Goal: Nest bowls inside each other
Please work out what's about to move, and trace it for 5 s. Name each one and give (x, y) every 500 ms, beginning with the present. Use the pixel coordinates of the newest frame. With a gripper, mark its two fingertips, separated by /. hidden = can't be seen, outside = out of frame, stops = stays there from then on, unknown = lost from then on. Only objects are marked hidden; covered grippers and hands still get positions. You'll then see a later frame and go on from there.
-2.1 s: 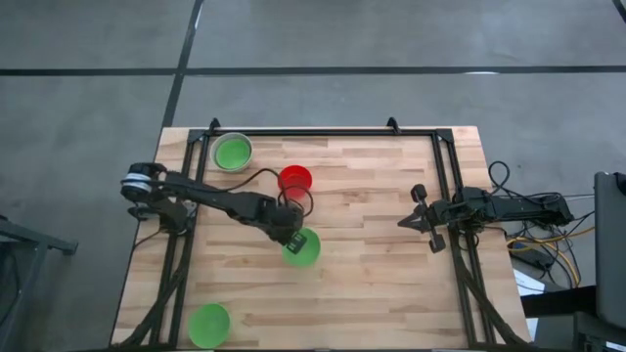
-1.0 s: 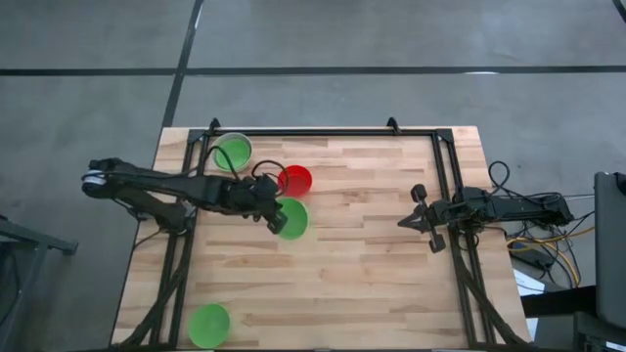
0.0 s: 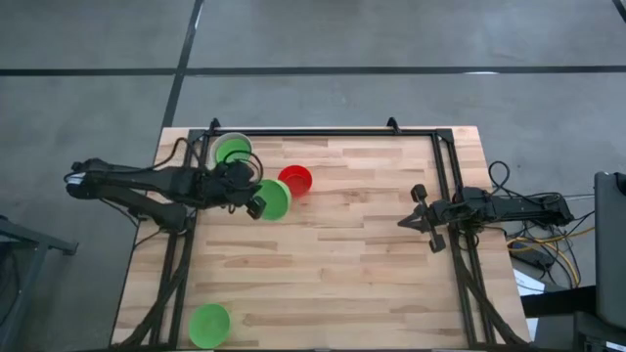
green bowl: (271, 199) (258, 186) (254, 163) (247, 154) (243, 154) (239, 152) (235, 151) stops
left gripper: (260, 189)/(259, 185) (246, 177)/(245, 173) (240, 157)/(237, 154) (232, 152)/(229, 150) (227, 153)/(224, 151) (223, 153)/(220, 151) (219, 153)/(216, 152) stops

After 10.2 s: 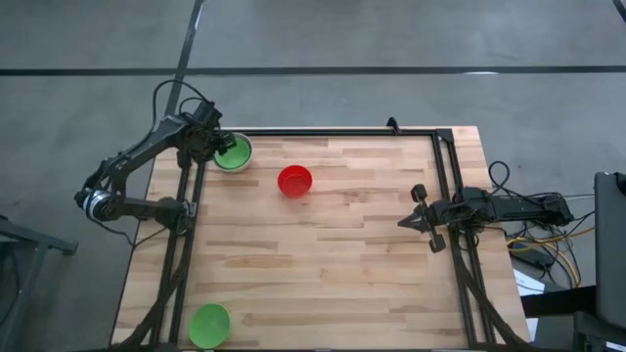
left gripper: (223, 151)/(209, 157) (221, 152)/(206, 159) (215, 156)/(200, 162) (210, 168)/(194, 170) (208, 178)/(194, 176) (214, 180)/(204, 174) (220, 180)/(215, 170) (225, 182)/(224, 169) (229, 196)/(231, 182) (237, 206)/(239, 194) (245, 216)/(248, 205)

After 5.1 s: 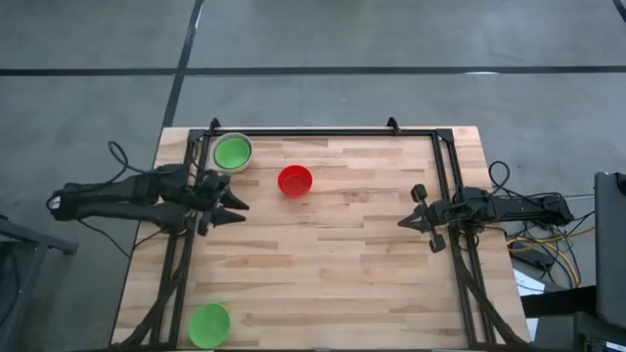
left gripper: (246, 218)/(249, 207) (252, 229)/(254, 218) (253, 243)/(255, 231) (233, 269)/(237, 257) (215, 292)/(222, 280) (212, 303)/(219, 290) (211, 307)/(218, 295) (210, 311)/(217, 298) (210, 313)/(216, 299) (210, 309)/(215, 299) (210, 304)/(213, 298)

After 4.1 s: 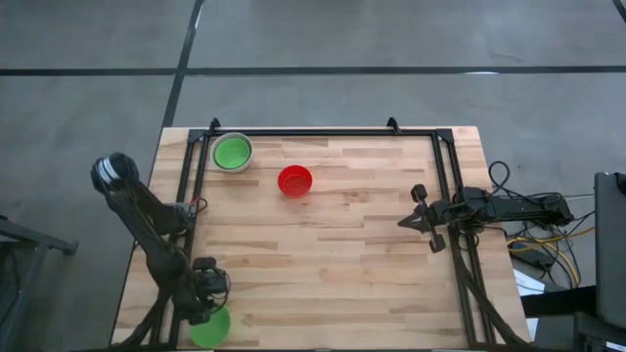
green bowl: (209, 326) (211, 322) (213, 318) (212, 315) (215, 305) (219, 294) (232, 275) (247, 254) (254, 229) (254, 207) (252, 189)
left gripper: (209, 313)/(216, 299) (210, 308)/(214, 299) (210, 303)/(213, 298) (210, 300)/(211, 296) (211, 291)/(213, 287) (218, 278)/(220, 274) (231, 259)/(233, 255) (245, 239)/(246, 235) (248, 218)/(248, 214) (243, 198)/(242, 194) (238, 184)/(235, 180)

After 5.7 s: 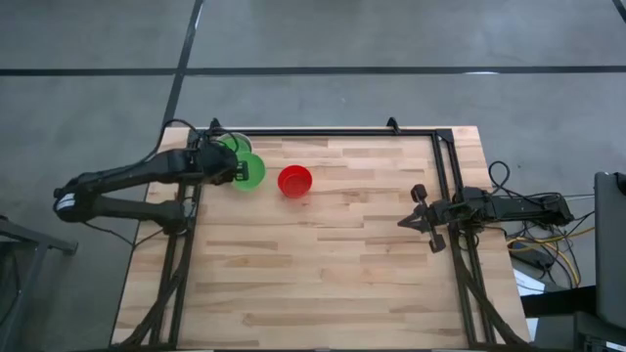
green bowl: (246, 171) (236, 160) (230, 153) (228, 149) (226, 149) (229, 151) stops
left gripper: (230, 170)/(227, 168) (221, 162)/(218, 160) (215, 157)/(212, 156) (214, 154)/(211, 154) (212, 154)/(209, 154) (214, 155)/(211, 155) (217, 157)/(214, 157) (216, 158)/(213, 158) stops

